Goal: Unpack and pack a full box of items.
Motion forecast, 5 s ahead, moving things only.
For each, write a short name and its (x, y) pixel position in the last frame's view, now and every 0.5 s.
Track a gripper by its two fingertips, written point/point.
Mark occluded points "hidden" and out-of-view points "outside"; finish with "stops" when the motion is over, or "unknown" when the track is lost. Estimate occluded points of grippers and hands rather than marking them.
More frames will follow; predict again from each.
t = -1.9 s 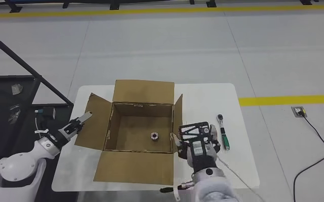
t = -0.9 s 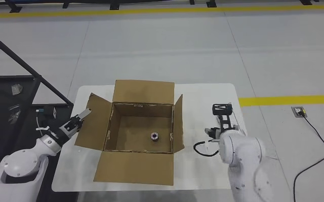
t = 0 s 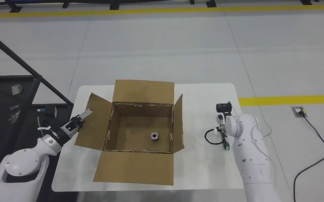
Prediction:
robot's left gripper: (88, 120)/(91, 110) (86, 121)/(89, 111) (85, 121)/(87, 111) (84, 120)/(86, 110) (84, 120)/(86, 110) (84, 120)/(87, 110) (78, 121)/(78, 111) (71, 122)/(69, 111) (75, 121)/(75, 111) stops
robot's right gripper: (215, 130)/(230, 129) (217, 129)/(229, 129) (217, 127)/(228, 127) (216, 128)/(226, 128) (222, 127)/(222, 127) (235, 105)/(236, 106) (187, 67)/(188, 67) (132, 95)/(133, 94) (132, 119)/(133, 119) (137, 131)/(137, 130) (137, 131)/(137, 130)

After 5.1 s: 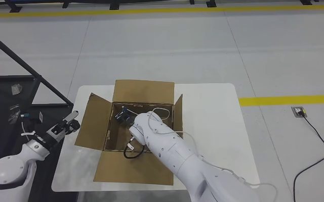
robot's left gripper: (76, 122)/(76, 111) (77, 123)/(78, 113) (78, 122)/(78, 113) (75, 128)/(72, 120) (87, 134)/(82, 129) (110, 137)/(116, 133) (120, 137)/(129, 130) (85, 118)/(71, 105) (71, 133)/(61, 117) (84, 146)/(81, 132) (96, 162)/(94, 156)
robot's right gripper: (137, 131)/(137, 130) (128, 140)/(147, 121) (113, 125)/(138, 108) (125, 133)/(155, 113) (137, 134)/(167, 111) (191, 142)/(199, 128) (167, 141)/(167, 123) (143, 139)/(148, 126) (139, 139)/(145, 127) stops

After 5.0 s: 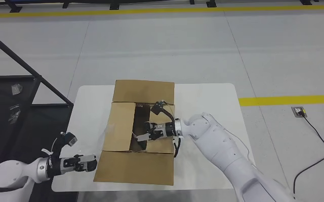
robot's left gripper: (96, 162)/(94, 156) (103, 169)/(98, 164) (102, 150)/(90, 142) (108, 138)/(101, 129) (108, 133)/(104, 124) (110, 134)/(107, 125) (112, 134)/(109, 127) (110, 133)/(107, 124) (113, 129)/(114, 121) (105, 119)/(101, 109) (80, 121)/(65, 105)
robot's right gripper: (137, 140)/(145, 127) (143, 135)/(148, 121) (149, 123)/(155, 112) (174, 85)/(181, 89) (170, 86)/(177, 94) (170, 86)/(177, 94) (167, 86)/(177, 95) (172, 88)/(174, 95) (168, 103)/(162, 112) (158, 105)/(157, 120) (157, 110)/(159, 124)

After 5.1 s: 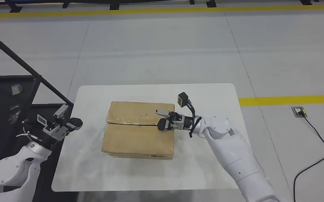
clear tape strip: (109, 122) (109, 122) (109, 122) (109, 122) (109, 122) (108, 122) (99, 124) (98, 125) (102, 125) (99, 123) (84, 121)
robot's left gripper: (80, 121)/(65, 105) (87, 144)/(71, 129) (101, 149)/(90, 132) (90, 129)/(76, 113) (91, 129)/(80, 112) (98, 131)/(80, 115) (90, 129)/(68, 114) (88, 129)/(66, 115) (103, 132)/(86, 116) (96, 122)/(72, 111) (81, 116)/(54, 108)

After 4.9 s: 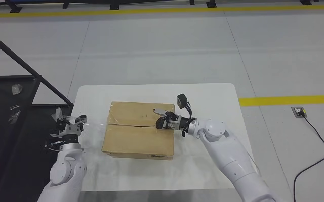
clear tape strip: (86, 122) (77, 118) (82, 108) (115, 121) (120, 122) (122, 122) stops
robot's left gripper: (83, 117)/(57, 108) (76, 115)/(48, 108) (88, 109)/(66, 103) (118, 111)/(108, 104) (105, 109)/(82, 101) (98, 118)/(85, 100) (124, 112)/(125, 97) (129, 117)/(133, 104) (132, 118)/(137, 106) (117, 113)/(107, 96) (135, 115)/(130, 97)
robot's right gripper: (155, 109)/(158, 124) (155, 110)/(157, 124) (154, 113)/(156, 125) (169, 119)/(164, 124) (178, 121)/(170, 126) (176, 122)/(169, 126) (183, 125)/(174, 129) (183, 124)/(174, 129) (182, 124)/(173, 128) (169, 131)/(160, 135) (170, 127)/(161, 131)

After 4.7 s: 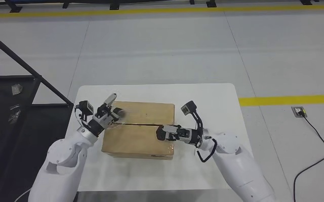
clear tape strip: (124, 122) (124, 122) (125, 123) (125, 123) (125, 123) (125, 123) (127, 123) (128, 123) (131, 123) (134, 123) (134, 123)
robot's left gripper: (123, 111)/(114, 94) (138, 117)/(134, 100) (120, 111)/(105, 92) (139, 114)/(136, 96) (143, 115)/(139, 97) (89, 111)/(61, 96) (96, 121)/(78, 106) (105, 121)/(90, 106) (112, 121)/(100, 105) (118, 121)/(109, 105) (120, 122)/(113, 105)
robot's right gripper: (164, 127)/(157, 131) (171, 128)/(159, 131) (164, 121)/(154, 126) (173, 123)/(161, 127) (176, 123)/(163, 127) (155, 108)/(152, 115) (127, 96)/(139, 109) (123, 102)/(140, 111) (125, 109)/(140, 114) (132, 115)/(150, 120) (142, 109)/(158, 118)

